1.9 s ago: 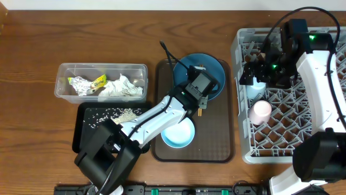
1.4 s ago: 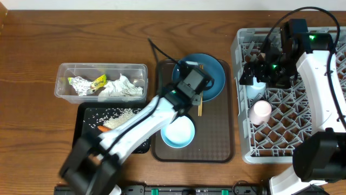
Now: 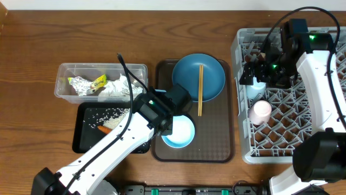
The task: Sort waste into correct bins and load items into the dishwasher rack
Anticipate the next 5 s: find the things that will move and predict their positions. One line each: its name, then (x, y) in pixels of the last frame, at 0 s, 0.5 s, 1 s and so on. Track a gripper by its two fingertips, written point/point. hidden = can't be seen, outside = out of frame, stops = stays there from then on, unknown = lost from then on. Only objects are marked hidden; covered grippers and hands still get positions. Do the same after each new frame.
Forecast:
robot's left gripper: (147, 125)/(158, 126) (147, 126)/(158, 126) (144, 125)/(153, 126) (107, 124)/(122, 120) (98, 128)/(125, 120) stops
robot's right gripper: (240, 82)/(265, 85) (238, 77)/(262, 81) (219, 103)/(226, 103) (185, 128)/(195, 125) (184, 117)/(196, 115) (207, 87)/(216, 87) (207, 86)/(211, 87) (204, 91)/(209, 92) (199, 91)/(205, 92) (200, 91)/(205, 92) (202, 93)/(205, 93)

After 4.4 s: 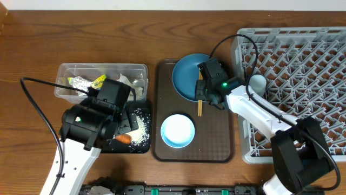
wooden chopstick: (201, 90) (203, 90) (203, 90) (209, 85) (238, 78) (273, 82) (281, 88) (283, 90) (280, 92) (275, 96) (275, 96)
robot's right gripper: (200, 91)/(205, 91) (202, 94)/(206, 94) (202, 92)/(203, 92) (206, 85)/(206, 85) (242, 86)/(242, 86) (278, 89)/(278, 89) (280, 92)/(281, 92) (286, 91)/(287, 91) (278, 91)/(294, 90) (256, 76)/(265, 78) (216, 77)/(225, 78)

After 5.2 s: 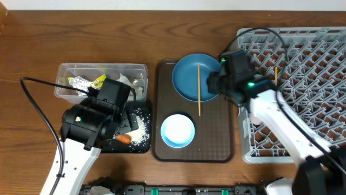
wooden chopstick: (199, 90) (211, 86) (224, 82) (236, 77) (284, 82) (290, 83) (282, 92) (280, 96) stops
robot's right gripper: (205, 81)/(214, 82) (196, 91)/(204, 92) (199, 89)/(199, 89) (238, 80)/(239, 79) (289, 84)/(290, 84) (289, 83)/(289, 83) (278, 86)/(290, 83) (275, 80)/(287, 79) (231, 84)/(240, 84) (192, 107)/(201, 105) (186, 120)/(195, 117)

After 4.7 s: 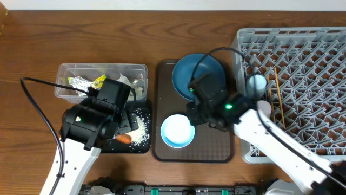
small light blue bowl: (178, 131) (178, 131) (178, 131) (177, 131) (176, 131) (176, 131) (179, 129) (197, 114) (230, 98) (256, 89) (280, 66)
robot's right gripper: (188, 113)/(197, 110) (185, 123)/(193, 121) (187, 125)/(193, 123) (188, 126)/(193, 124) (191, 126)/(191, 126) (191, 126)/(191, 126) (194, 124)/(194, 124) (216, 110)/(216, 110) (250, 99)/(250, 99) (275, 92)/(275, 92) (301, 71)/(301, 71)

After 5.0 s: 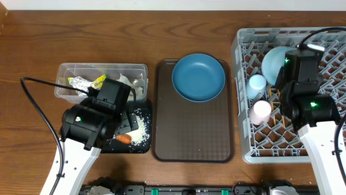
small light blue bowl: (280, 66) (315, 43) (328, 34) (310, 43) (297, 59) (295, 58) stops
robot's right gripper: (301, 71)/(301, 71) (340, 48)/(340, 48) (335, 35)/(335, 35) (313, 40)/(313, 40) (290, 43)/(292, 41) (269, 42)/(272, 39) (300, 49)/(314, 44) (329, 55)/(329, 55) (302, 60)/(302, 60) (296, 56)/(296, 56) (311, 59)/(311, 59)

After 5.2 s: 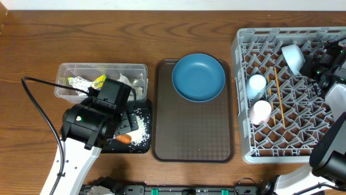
small light blue bowl: (294, 59) (288, 64) stops
dark blue plate: (198, 77) (198, 77) (198, 77) (198, 77) (198, 77) (198, 77) (198, 77) (201, 77) (203, 77) (201, 74) (196, 70)
robot's right gripper: (307, 60)/(307, 60) (298, 62)/(298, 62) (268, 56)/(268, 56) (204, 74)/(206, 74) (192, 77)/(207, 72) (185, 86)/(196, 80) (177, 96)/(187, 91) (180, 95)/(184, 93) (181, 91)/(182, 91) (179, 86)/(179, 86) (187, 69)/(187, 69)

